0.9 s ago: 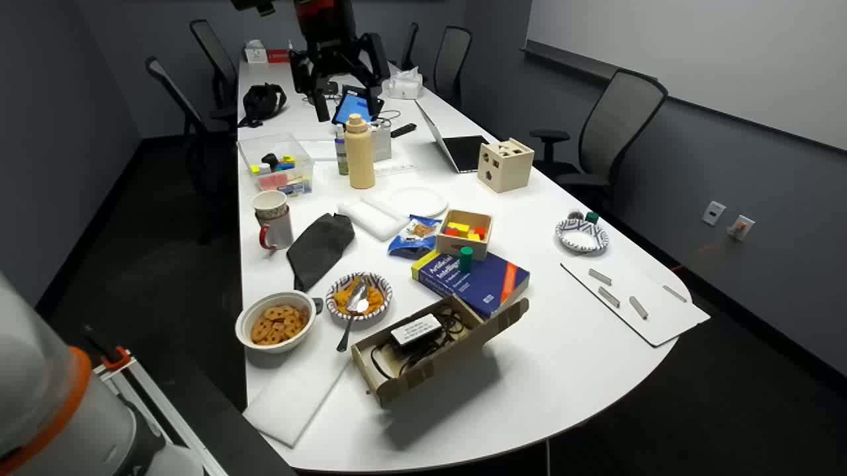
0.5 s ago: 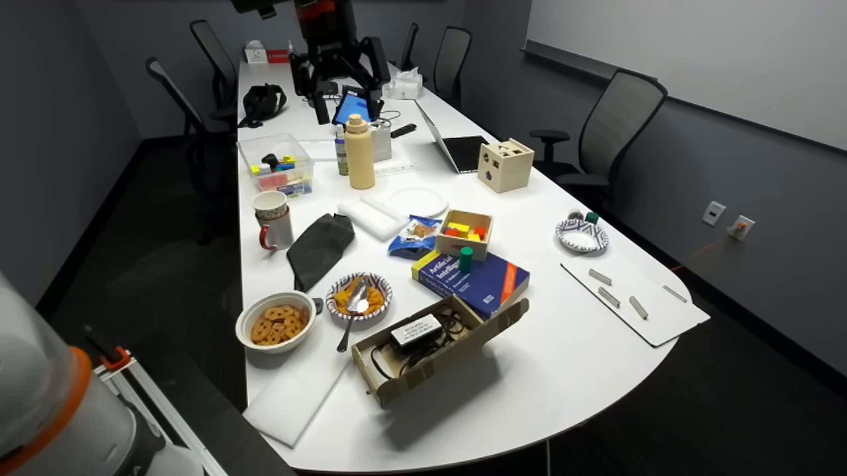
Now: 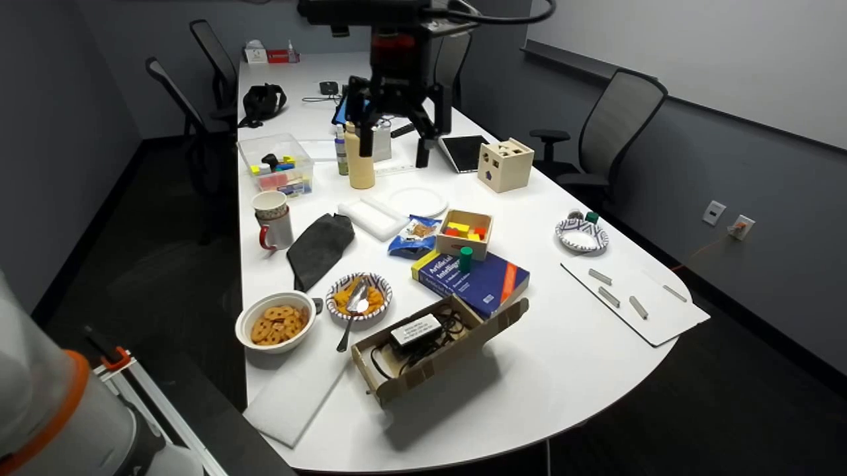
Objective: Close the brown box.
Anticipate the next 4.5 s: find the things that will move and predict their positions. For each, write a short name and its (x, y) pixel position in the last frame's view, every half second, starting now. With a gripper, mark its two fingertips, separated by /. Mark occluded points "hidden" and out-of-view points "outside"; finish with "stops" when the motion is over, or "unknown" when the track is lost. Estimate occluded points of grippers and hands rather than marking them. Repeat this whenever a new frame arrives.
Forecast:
gripper: (423, 169)/(371, 159) (501, 254)/(448, 222) (519, 361)/(472, 315) (510, 421)/(470, 370) (505, 417)/(470, 371) (496, 393)/(464, 350) (465, 365)/(433, 329) (434, 361)/(400, 331) (431, 354)/(394, 332) (436, 364)/(397, 344)

